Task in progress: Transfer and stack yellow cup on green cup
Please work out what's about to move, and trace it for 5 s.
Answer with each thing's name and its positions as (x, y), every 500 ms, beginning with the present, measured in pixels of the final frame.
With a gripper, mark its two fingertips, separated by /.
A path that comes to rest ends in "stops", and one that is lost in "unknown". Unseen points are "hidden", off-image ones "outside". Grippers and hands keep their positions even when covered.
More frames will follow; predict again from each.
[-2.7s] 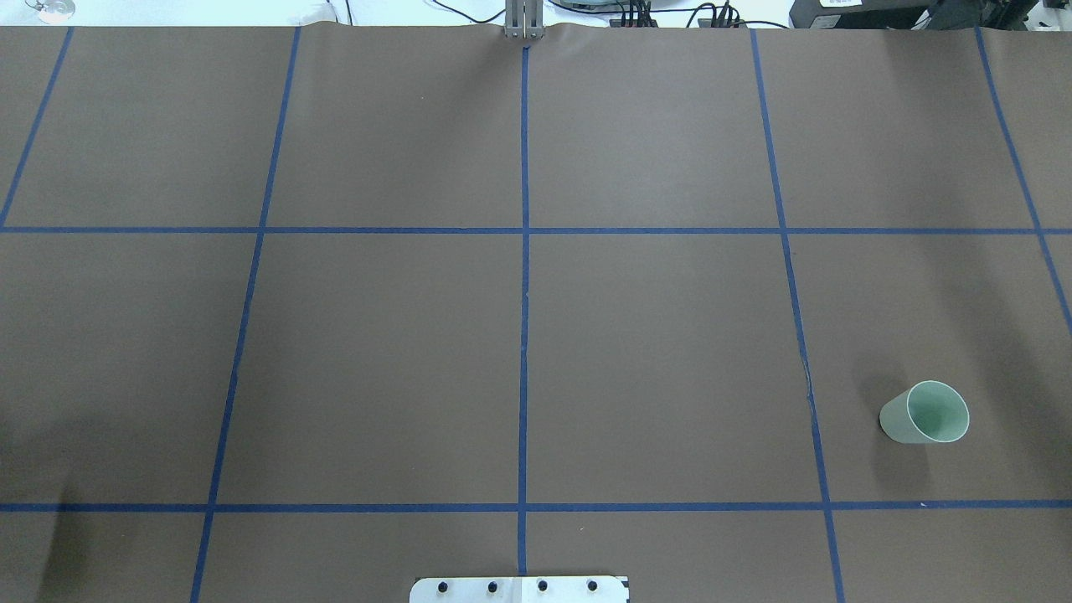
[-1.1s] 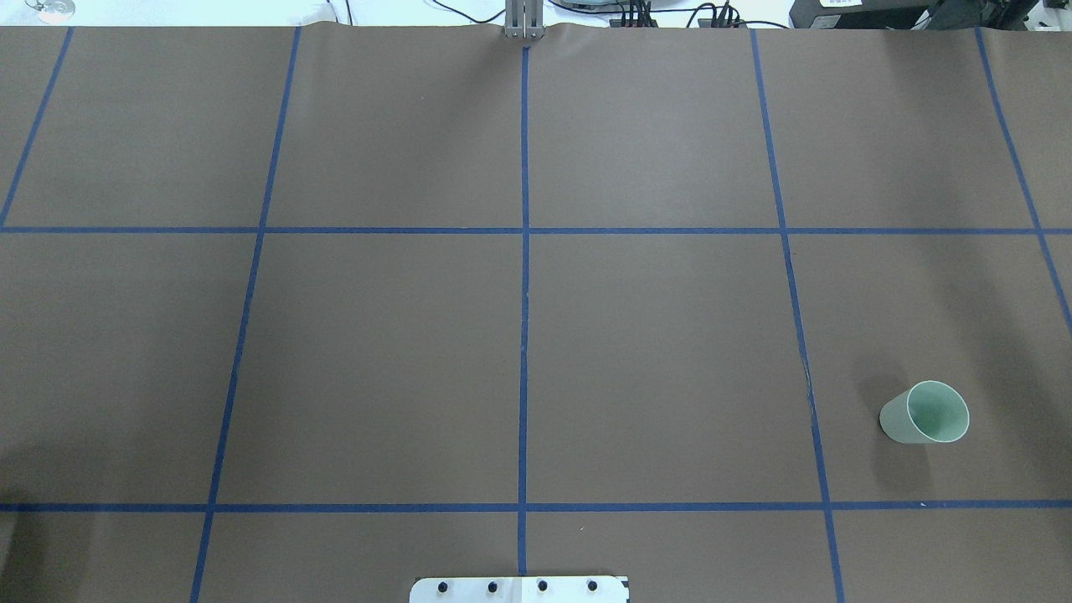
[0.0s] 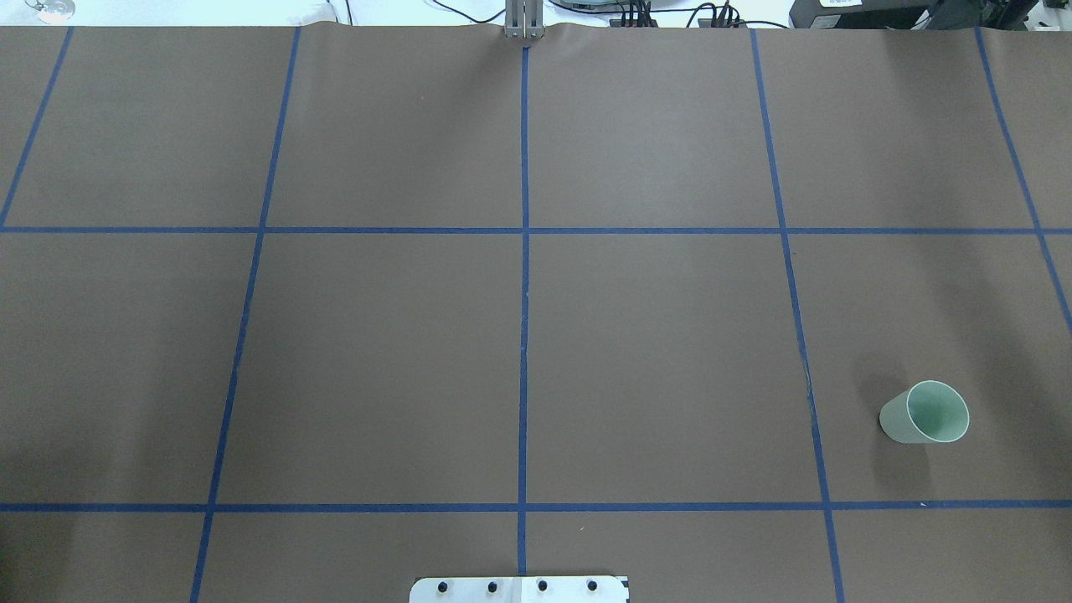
yellow cup: hidden hidden hidden hidden hidden hidden (55, 114) (92, 166) (147, 225) (228, 279) (344, 343)
robot's left gripper: outside outside outside outside outside outside/(40, 56) (51, 98)/(100, 96) (109, 152)/(150, 166) (166, 211)/(198, 236) (250, 259)/(277, 289) (359, 325)/(388, 357)
robot's right gripper: outside outside outside outside outside outside outside (1037, 178)/outside (842, 155)/(904, 163) (647, 217)/(709, 228) (544, 258)/(609, 269)

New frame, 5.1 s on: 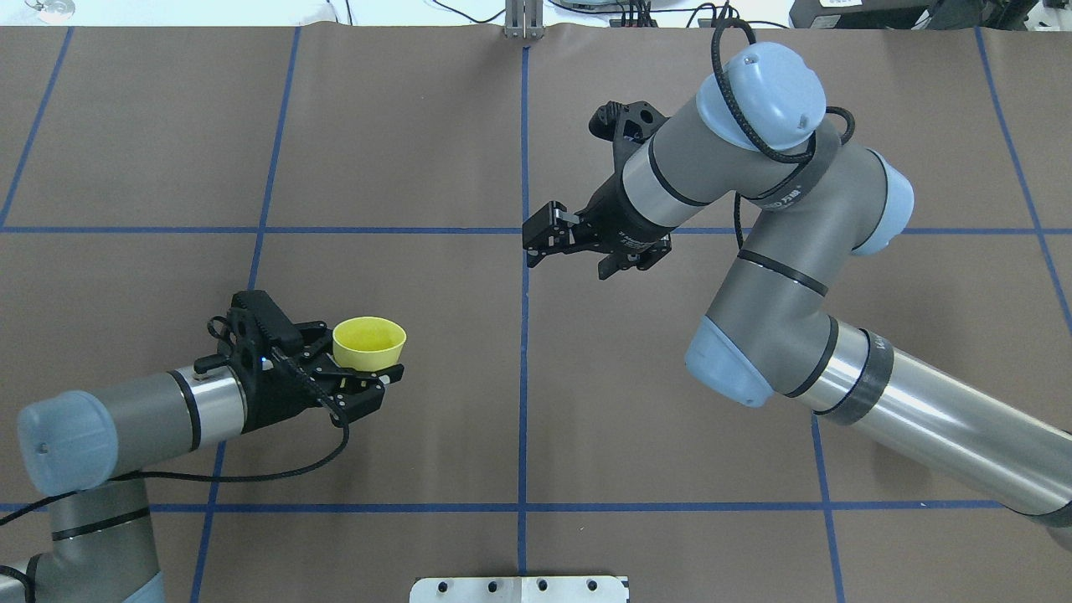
yellow cup: (369, 357) (423, 370) (440, 368) (450, 368) (456, 367) (459, 366) (462, 365) stops
robot's left gripper: (376, 335)/(406, 367) (434, 349)/(466, 383) (448, 349)/(480, 383) (460, 348)/(493, 383) (466, 348)/(498, 383) (469, 347)/(501, 382) (471, 346)/(504, 381) (472, 347)/(504, 382) stops
robot's right gripper: (533, 260)/(599, 271) (477, 274)/(546, 285) (451, 297)/(522, 306) (449, 301)/(513, 309) (456, 314)/(518, 323) (466, 327)/(523, 335) (473, 337)/(525, 344) (473, 357)/(521, 362) (476, 372)/(519, 376) stops

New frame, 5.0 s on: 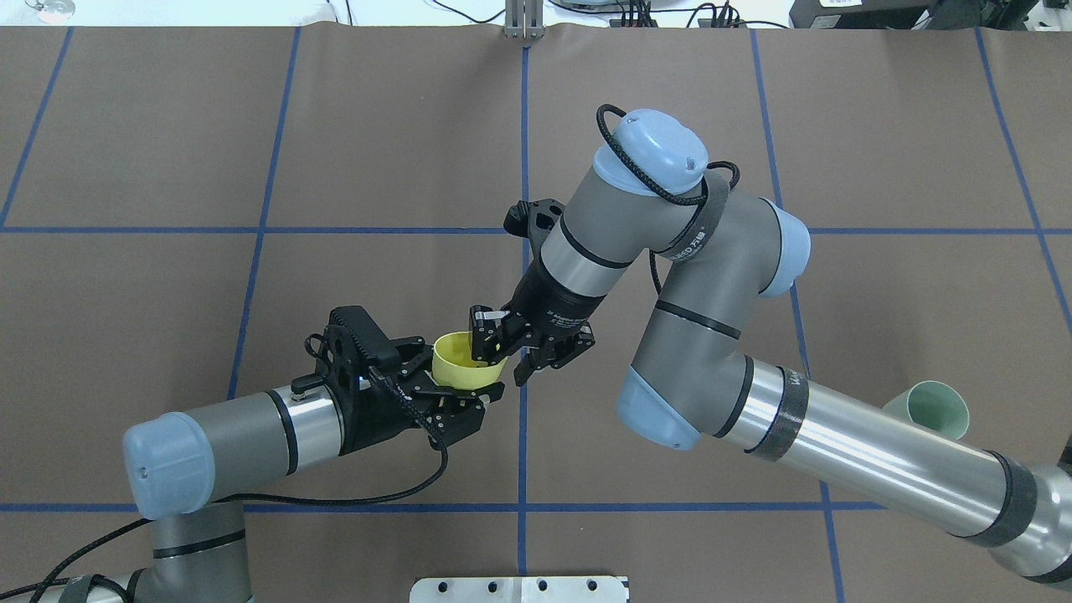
yellow cup: (467, 370) (469, 373) (471, 375) (473, 377) (476, 375) (482, 368) (510, 334) (591, 256) (673, 183) (787, 179) (903, 215)
robot's left gripper: (478, 352)/(510, 387) (480, 356)/(512, 392) (481, 358)/(513, 394) (484, 358)/(516, 395) (477, 354)/(520, 402) (476, 354)/(520, 401) (472, 352)/(517, 399) (462, 339)/(507, 384) (397, 267)/(448, 301) (243, 160)/(302, 181) (74, 109)/(138, 128)
robot's right gripper: (482, 377)/(515, 379) (485, 378)/(512, 380) (491, 379)/(504, 380) (496, 379)/(501, 380) (498, 378)/(503, 379) (504, 370)/(507, 370) (531, 334)/(535, 334) (600, 260)/(603, 260) (695, 176)/(698, 176) (808, 168)/(812, 168) (927, 202)/(930, 201)

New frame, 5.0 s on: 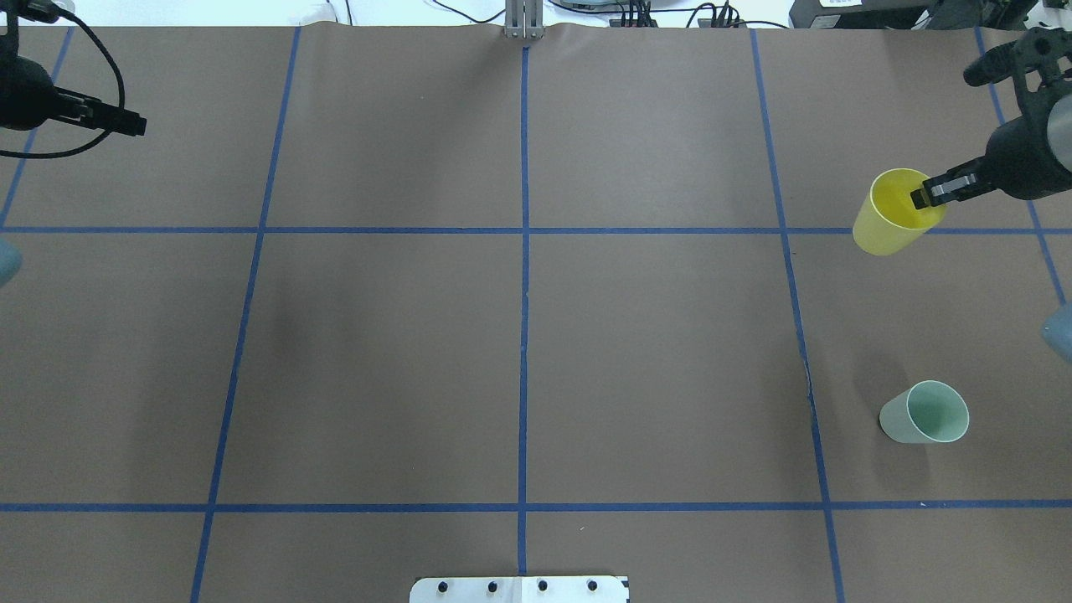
yellow cup: (896, 211) (969, 252) (986, 313) (969, 364) (966, 379) (962, 384) (954, 386) (934, 407) stops
robot's left gripper: (85, 110)/(148, 128) outside/(50, 131) outside/(16, 139) outside/(13, 141) outside/(13, 140) outside/(13, 140) outside/(13, 140) outside/(13, 140) outside/(7, 139) outside outside
robot's right gripper: (916, 200)/(920, 199) (995, 238)/(998, 237) (1005, 299)/(1008, 298) (984, 351)/(988, 350) (981, 364)/(984, 363) (976, 370)/(979, 368) (968, 370)/(971, 369) (957, 374)/(976, 365) (946, 379)/(998, 353) (993, 320)/(1059, 301) (1043, 254)/outside

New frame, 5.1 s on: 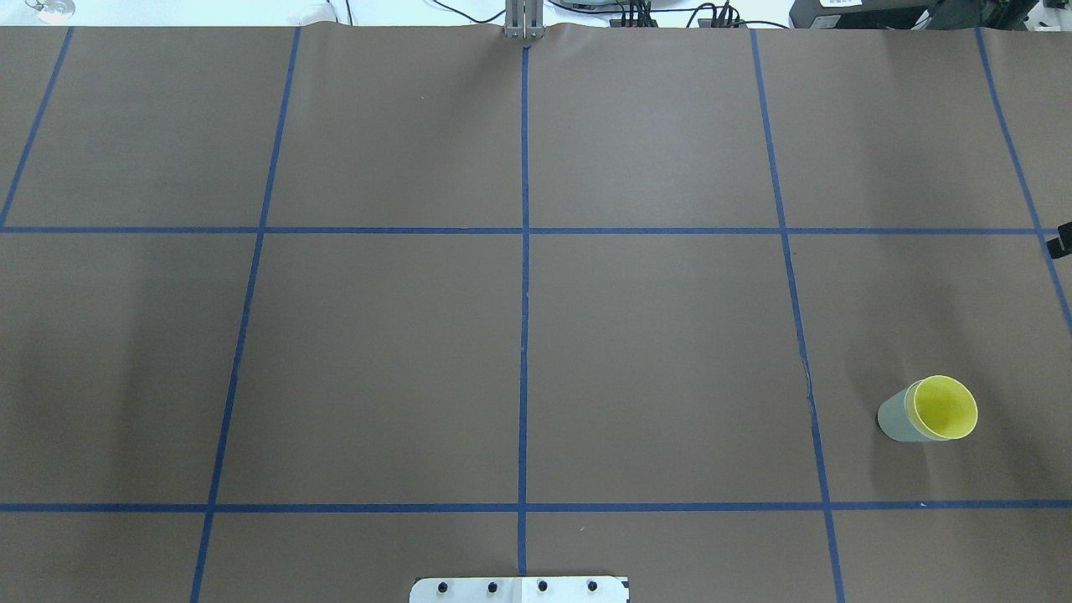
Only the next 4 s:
robot's right gripper: (1052, 250)/outside outside outside outside outside outside outside outside outside

